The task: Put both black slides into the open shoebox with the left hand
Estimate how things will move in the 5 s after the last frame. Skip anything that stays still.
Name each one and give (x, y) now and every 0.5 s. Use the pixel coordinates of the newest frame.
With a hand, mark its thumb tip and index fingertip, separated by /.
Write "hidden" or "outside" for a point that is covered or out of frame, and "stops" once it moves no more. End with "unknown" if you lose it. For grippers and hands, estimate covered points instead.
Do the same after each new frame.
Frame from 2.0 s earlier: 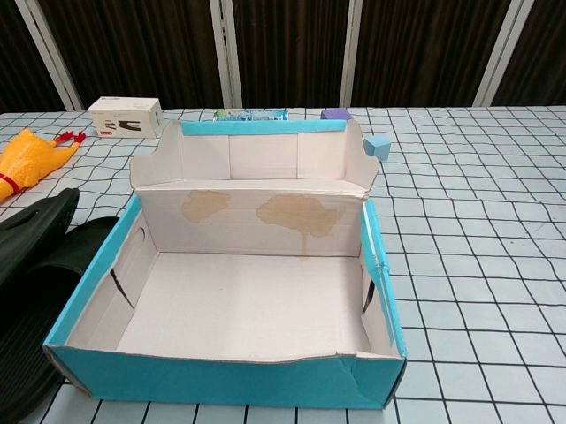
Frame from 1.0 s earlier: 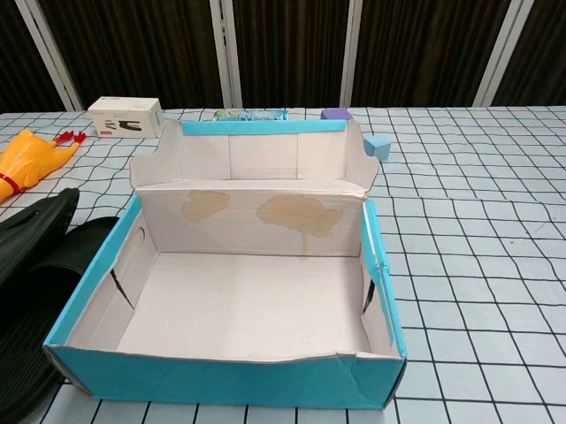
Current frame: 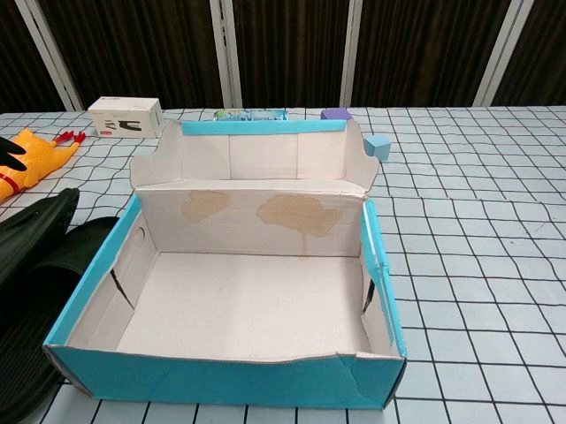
black slide sandal: (9, 252) (12, 254) (14, 259) (13, 261) (12, 260) (9, 251) (4, 218) (2, 146) (11, 83) (66, 67) (191, 91)
left robot hand: (0, 230)/(27, 169) (0, 244)/(52, 194) (0, 251)/(60, 208) (0, 253)/(58, 213) (0, 256)/(54, 216) (0, 249)/(50, 206) (0, 228)/(20, 185) outside (0, 53)/(22, 4) (44, 15)/(100, 1) (157, 85)/(243, 23)

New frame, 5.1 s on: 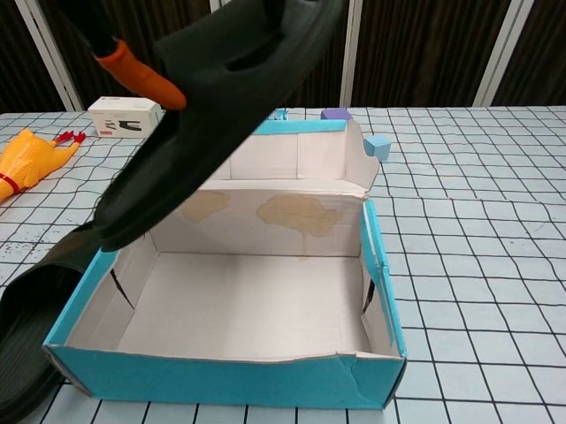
black slide sandal: (219, 97) (282, 168) (265, 221) (255, 228) (247, 245) (241, 266) (241, 286) (238, 298) (237, 311) (241, 318) (241, 318)
left robot hand: (182, 105)/(274, 28) (246, 183)/(350, 108) (240, 231)/(338, 170) (233, 237)/(324, 184) (226, 254)/(316, 205) (227, 277)/(310, 234) (230, 306)/(316, 264) (230, 316)/(318, 275) (231, 325)/(329, 278) (218, 299)/(336, 236) (145, 216)/(243, 153)

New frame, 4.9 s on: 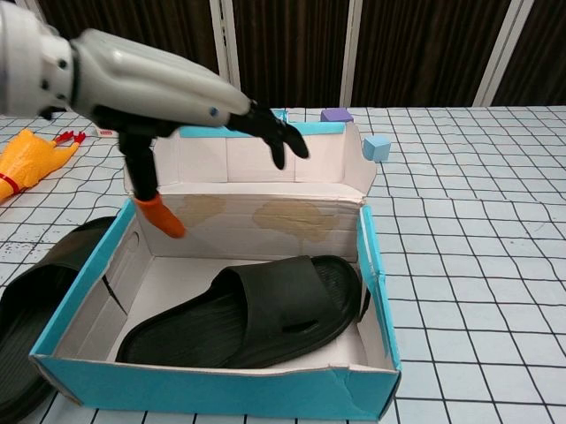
black slide sandal: (42, 314) (42, 314) (42, 314) (42, 314) (42, 314) (42, 314) (42, 314) (44, 315) (40, 309) (19, 261) (9, 110)
left robot hand: (181, 234)/(281, 168) (54, 200)/(143, 152) (9, 254)/(88, 219) (23, 268)/(103, 223) (12, 264)/(99, 212) (19, 266)/(99, 218) (30, 277)/(100, 224) (36, 278)/(95, 227) (27, 272)/(85, 222) (0, 221)/(45, 178) (0, 57)/(18, 4)

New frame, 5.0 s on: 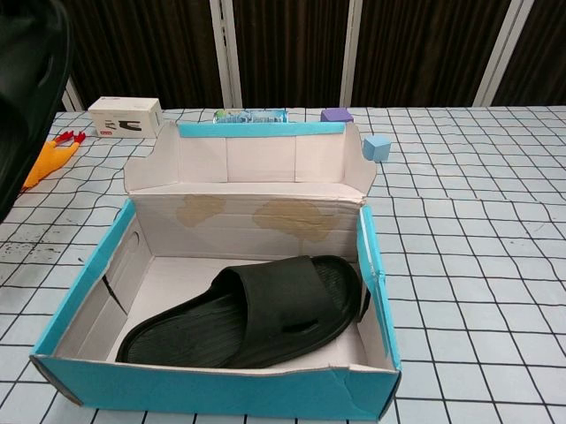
black slide sandal: (241, 318) (241, 318) (241, 318) (241, 318) (241, 318) (241, 319) (241, 321) (238, 330) (232, 343) (227, 352) (225, 353)
black slide sandal: (9, 110) (109, 32) (205, 89) (246, 185) (259, 208) (260, 206) (241, 253) (241, 281) (230, 299) (221, 313) (217, 316)
teal shoebox: (227, 278) (227, 278) (227, 278) (227, 278) (227, 278) (227, 278) (227, 279) (224, 285) (217, 294) (212, 300) (210, 300)
left robot hand: (0, 57)/(18, 4) (60, 10)/(157, 0) (152, 63)/(271, 6) (202, 141)/(337, 57) (224, 168)/(347, 96) (229, 179)/(344, 115) (216, 229)/(328, 170) (224, 267)/(334, 211) (228, 288)/(335, 235) (253, 299)/(342, 253) (260, 304)/(350, 266)

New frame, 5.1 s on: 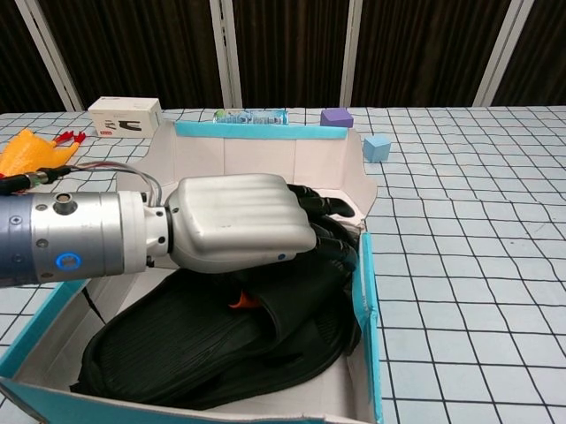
black slide sandal: (225, 353) (216, 355) (204, 354) (200, 364) (199, 367) (197, 371) (197, 371) (197, 371) (197, 371) (196, 372) (198, 361)
black slide sandal: (217, 316) (207, 315) (198, 315) (195, 323) (191, 327) (190, 337) (190, 341) (190, 343) (189, 344) (187, 348) (190, 337)
teal shoebox: (210, 300) (203, 304) (190, 305) (181, 316) (178, 319) (174, 321) (174, 320) (174, 320) (174, 320) (172, 320) (178, 310)
left robot hand: (261, 305)/(352, 269) (250, 303)/(338, 252) (242, 296)/(335, 246) (247, 307)/(331, 261) (247, 308)/(329, 263) (251, 321)/(323, 277) (255, 327)/(324, 282) (258, 329)/(326, 285) (259, 332)/(329, 285) (256, 335)/(325, 288) (257, 323)/(327, 279)

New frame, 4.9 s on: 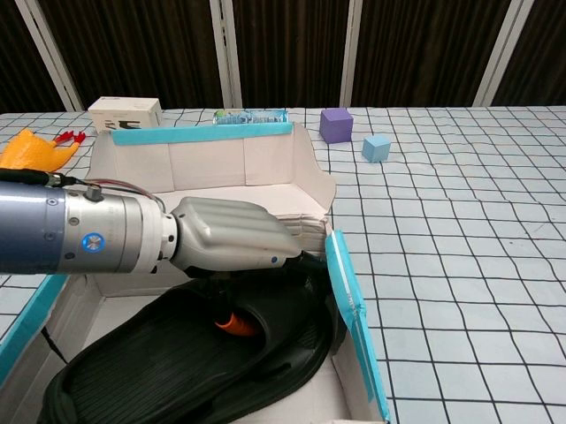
black slide sandal: (196, 371) (205, 320) (215, 307) (215, 309) (213, 314) (209, 321) (205, 322) (203, 316) stops
black slide sandal: (187, 346) (202, 299) (212, 287) (212, 292) (209, 297) (205, 304) (201, 305) (196, 298) (195, 291) (193, 287) (190, 288)
teal shoebox: (173, 319) (196, 272) (205, 264) (204, 265) (202, 267) (196, 270) (191, 272) stops
left robot hand: (256, 333)/(327, 286) (261, 284)/(324, 249) (274, 274)/(332, 240) (275, 279)/(332, 244) (275, 282)/(332, 247) (270, 283)/(327, 247) (265, 277)/(320, 238) (255, 268)/(313, 231) (248, 259)/(308, 225) (244, 255)/(302, 222) (224, 258)/(294, 218)

